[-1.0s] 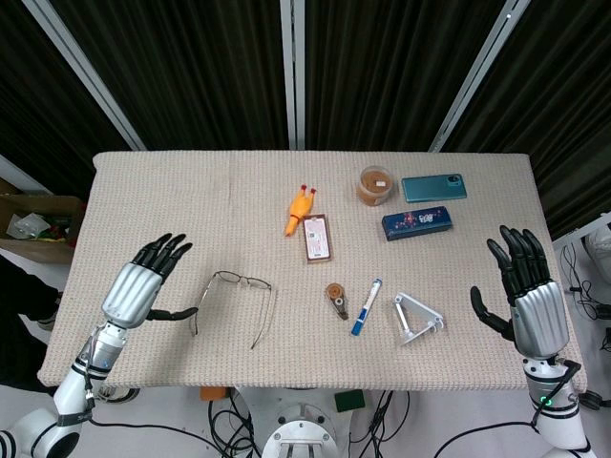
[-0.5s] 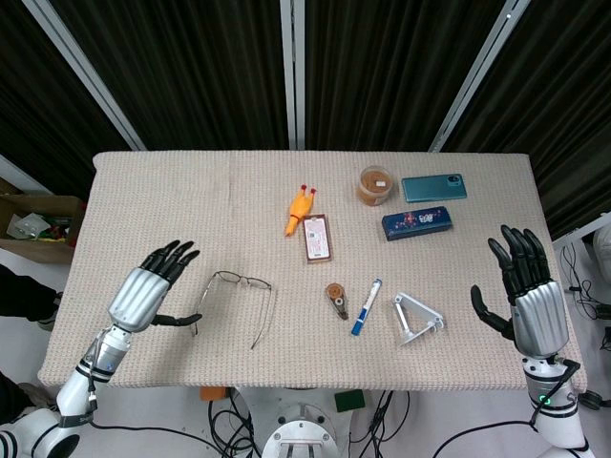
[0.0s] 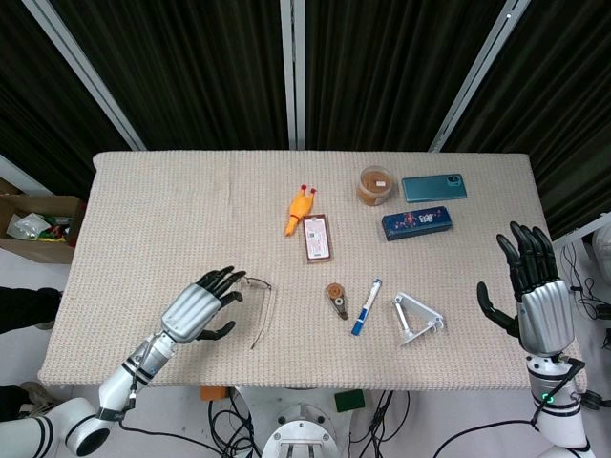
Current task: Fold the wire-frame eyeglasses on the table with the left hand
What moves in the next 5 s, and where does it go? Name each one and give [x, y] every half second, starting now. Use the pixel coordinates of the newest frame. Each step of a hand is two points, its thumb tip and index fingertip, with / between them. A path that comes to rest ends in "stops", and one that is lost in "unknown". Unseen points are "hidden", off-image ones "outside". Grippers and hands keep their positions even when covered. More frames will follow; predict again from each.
wire-frame eyeglasses: [235, 299] [235, 299] [232, 295] [234, 283] [236, 272] [240, 270] [241, 269] [241, 269] [244, 270] stops
left robot hand: [234, 323]/[242, 300] [234, 305]/[246, 285] [231, 295]/[243, 276] [237, 284]/[249, 263] [246, 281]/[262, 250] [208, 296]/[219, 264] [178, 284]/[188, 251] [184, 273]/[196, 240] [217, 277]/[233, 247] [228, 279]/[244, 250] [222, 271]/[238, 237]
right robot hand: [481, 282]/[498, 235] [487, 281]/[506, 232] [487, 279]/[506, 230] [489, 277]/[508, 228] [497, 277]/[518, 228] [505, 277]/[529, 228] [506, 279]/[530, 230] [506, 281]/[530, 231] [504, 281]/[527, 231] [507, 281]/[530, 231] [510, 281]/[534, 231]

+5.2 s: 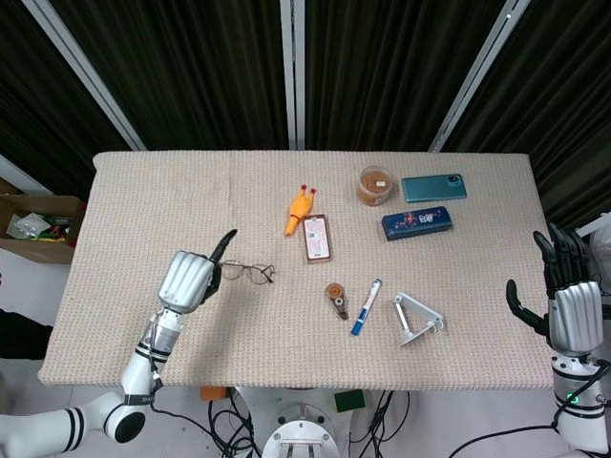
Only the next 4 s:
left robot hand: [220, 266]/[236, 230] [256, 287]/[277, 255] [275, 296]/[297, 269] [256, 283]/[273, 255] [231, 285]/[245, 256] [226, 287]/[238, 259] [225, 286]/[238, 257] [195, 288]/[200, 251] [143, 293]/[137, 243]
right robot hand: [511, 281]/[536, 231] [516, 281]/[541, 231] [518, 280]/[543, 232] [514, 280]/[539, 231] [509, 281]/[531, 232] [508, 281]/[531, 232] [509, 281]/[532, 231] [518, 294]/[539, 245] [531, 318]/[550, 269]

